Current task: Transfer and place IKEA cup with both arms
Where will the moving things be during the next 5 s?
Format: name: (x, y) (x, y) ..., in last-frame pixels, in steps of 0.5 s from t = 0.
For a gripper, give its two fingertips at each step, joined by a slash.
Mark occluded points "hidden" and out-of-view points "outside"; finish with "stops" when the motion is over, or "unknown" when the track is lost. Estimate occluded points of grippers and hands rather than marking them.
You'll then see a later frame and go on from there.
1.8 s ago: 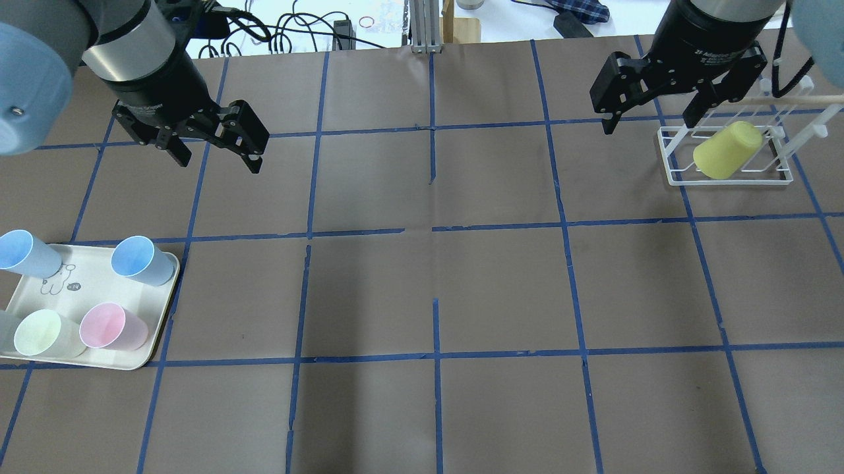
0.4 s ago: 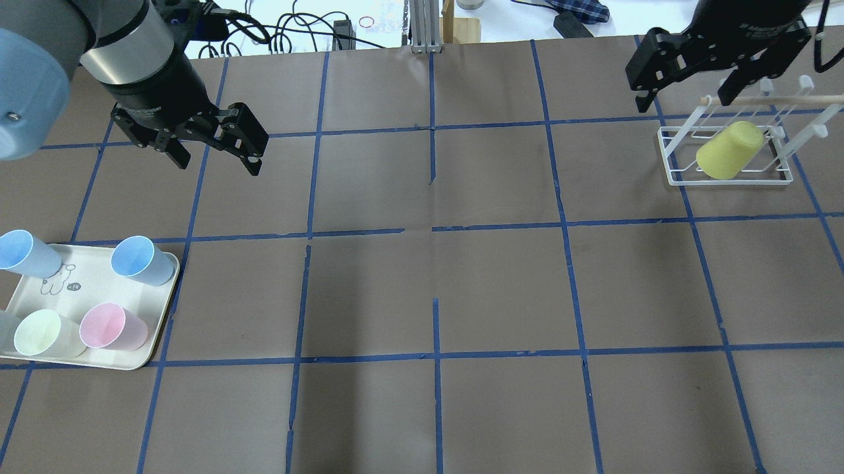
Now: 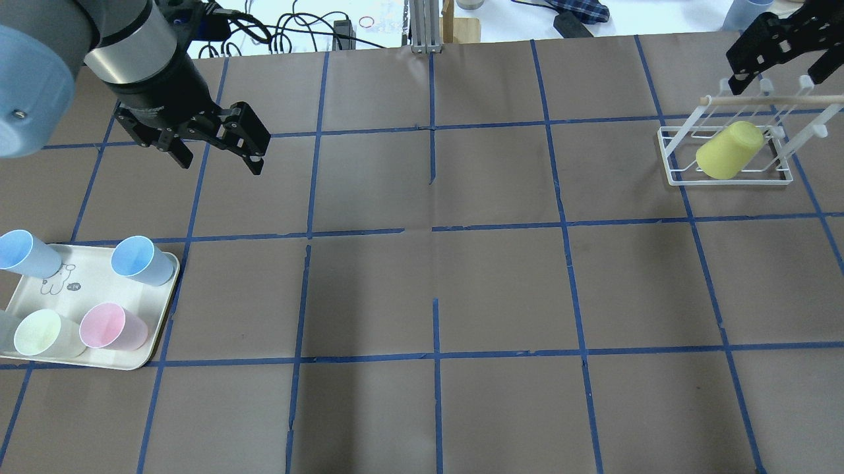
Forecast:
robot's right gripper: (739, 88)/(812, 78) (738, 98)/(797, 86) (724, 119)/(769, 102) (726, 135)/(754, 107) (729, 142)/(751, 110) (726, 151)/(746, 120) (723, 154)/(742, 127) (729, 151)/(749, 122) (731, 152)/(751, 124) (728, 155)/(747, 128) (731, 152)/(746, 132)

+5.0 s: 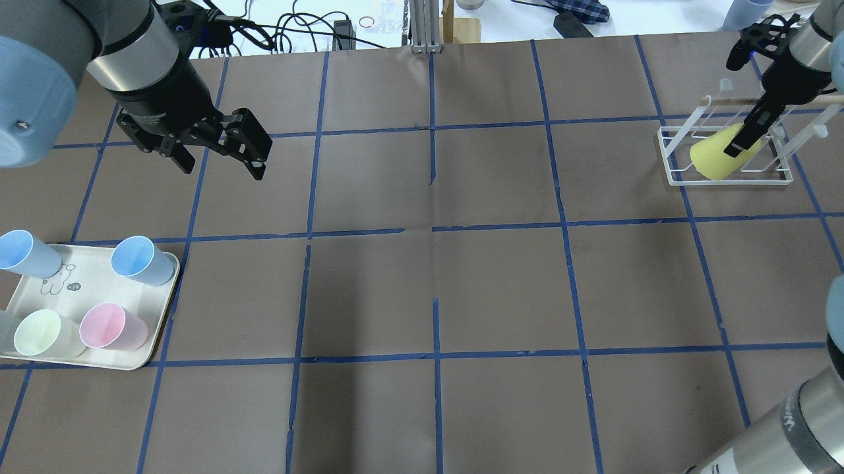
yellow cup: (725, 151) (746, 137) (766, 125) (724, 142) (664, 163) (613, 146) (588, 107) (572, 93) (556, 93) (534, 93) (519, 95)
robot's left gripper: (195, 168)/(259, 174) (195, 167)/(259, 173) (194, 164)/(259, 169) (211, 173)/(271, 168) (228, 176)/(272, 141) (292, 176)/(305, 113) (371, 181)/(372, 112) (431, 186)/(430, 113) (465, 172)/(462, 96) (496, 176)/(493, 100) (507, 166)/(506, 110)
robot's right gripper: (731, 152)/(746, 132) (751, 139)/(768, 116) (777, 125)/(798, 100) (744, 135)/(768, 119) (673, 153)/(691, 155) (628, 133)/(637, 158) (606, 76)/(605, 121) (603, 60)/(595, 116) (584, 66)/(577, 124) (545, 66)/(540, 124) (540, 69)/(536, 126)

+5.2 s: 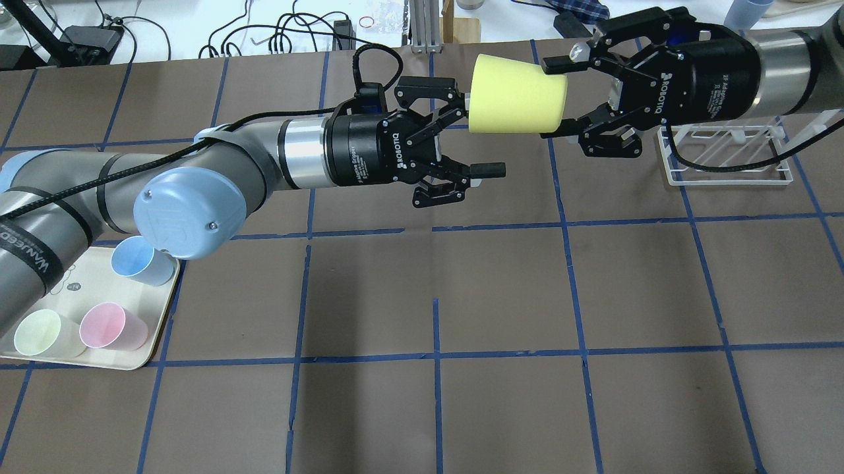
yellow cup: (517, 96) (517, 103) (510, 100) (402, 151) (295, 192) (135, 206) (53, 218) (47, 228) (61, 233) (75, 239) (76, 241)
pale green cup: (49, 334) (49, 334) (49, 334) (49, 334) (49, 334) (49, 334) (49, 334) (47, 332) (43, 328) (40, 324) (59, 308)
grey cup: (0, 332) (0, 332) (0, 332) (0, 332) (0, 332) (0, 332) (0, 332) (0, 330) (0, 326) (0, 323) (8, 309)
robot's left gripper: (511, 162)/(511, 117) (515, 140)/(515, 136) (498, 135)/(498, 131) (394, 176)/(395, 173) (242, 220)/(243, 219) (98, 210)/(100, 210) (22, 219)/(23, 219) (45, 233)/(47, 234) (61, 241)/(63, 242) stops
robot's right gripper: (540, 69)/(536, 127) (544, 63)/(539, 133) (557, 44)/(551, 132) (575, 59)/(575, 140) (583, 118)/(607, 182) (573, 174)/(630, 202) (588, 166)/(658, 173) (596, 130)/(669, 128) (589, 104)/(663, 100) (581, 117)/(654, 114) (580, 130)/(653, 127)

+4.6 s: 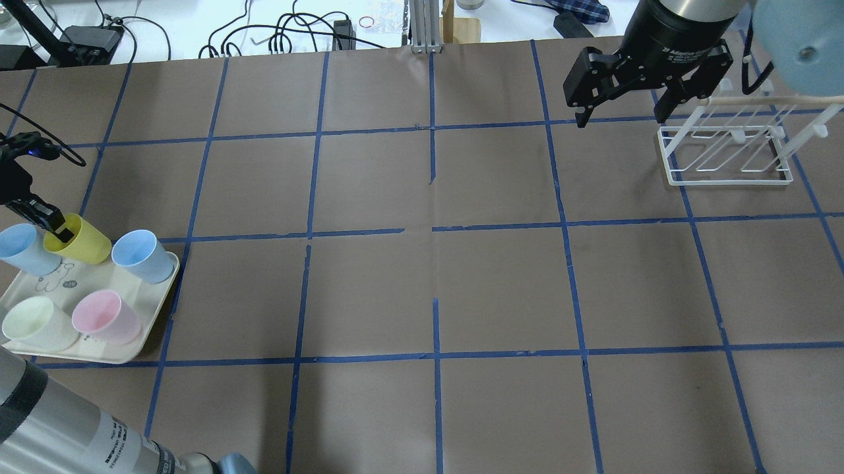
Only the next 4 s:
pink cup: (105, 316) (114, 335) (121, 353) stops
pale green cup: (40, 324) (61, 306) (82, 288) stops
grey cup: (0, 323) (10, 308) (19, 294) stops
robot's left gripper: (67, 239)/(68, 239) (61, 237)/(62, 238) (64, 242)/(66, 243) (68, 245)/(69, 245) (72, 251)/(73, 251) (70, 250)/(74, 252) (43, 230)/(70, 240) (57, 193)/(94, 203) (137, 159)/(191, 163)

